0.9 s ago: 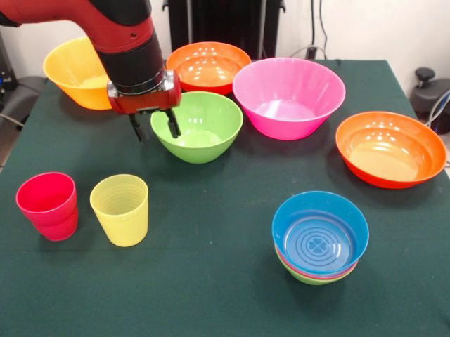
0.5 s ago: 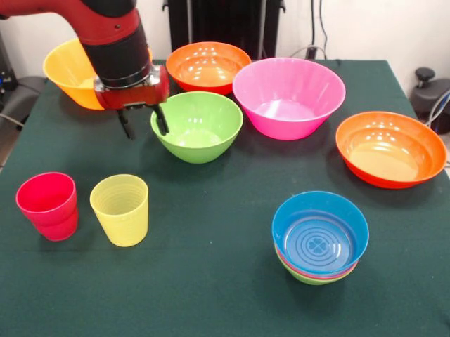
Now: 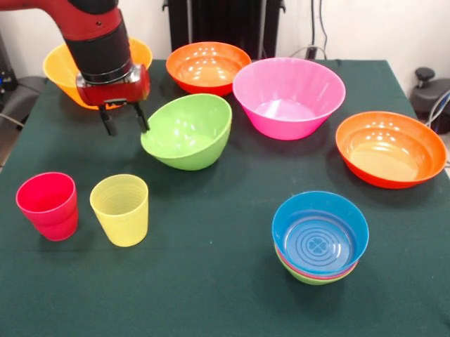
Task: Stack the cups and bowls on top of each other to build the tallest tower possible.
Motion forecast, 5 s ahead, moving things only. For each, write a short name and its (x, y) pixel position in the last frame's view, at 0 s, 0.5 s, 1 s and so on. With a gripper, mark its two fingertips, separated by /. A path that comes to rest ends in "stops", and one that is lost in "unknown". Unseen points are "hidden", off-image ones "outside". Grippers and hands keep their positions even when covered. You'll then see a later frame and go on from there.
light green bowl: (188, 131) (180, 131) (179, 134) (183, 136) (192, 137) (196, 138) (198, 137) (207, 136) (211, 134) (208, 128) (214, 121)
gripper: (143, 131)/(120, 134) (143, 131)/(121, 134) (149, 128)/(127, 131) (151, 128)/(129, 131) (157, 136)/(135, 140) (172, 138)/(151, 143) (182, 134)/(161, 140) (175, 137)/(175, 137) (175, 135)/(175, 135) (170, 132)/(170, 132) (174, 123)/(174, 123)

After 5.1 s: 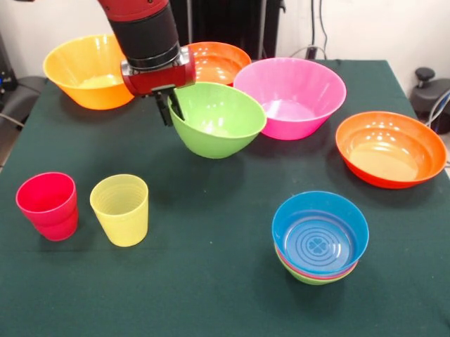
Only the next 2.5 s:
light green bowl: (217, 120) (218, 123) (223, 127) (237, 129) (266, 131) (290, 133)
gripper: (176, 123)/(176, 123) (175, 126)/(175, 126) (177, 130)/(177, 130) (190, 133)/(190, 133) (221, 136)/(221, 136) (248, 142)/(248, 142)

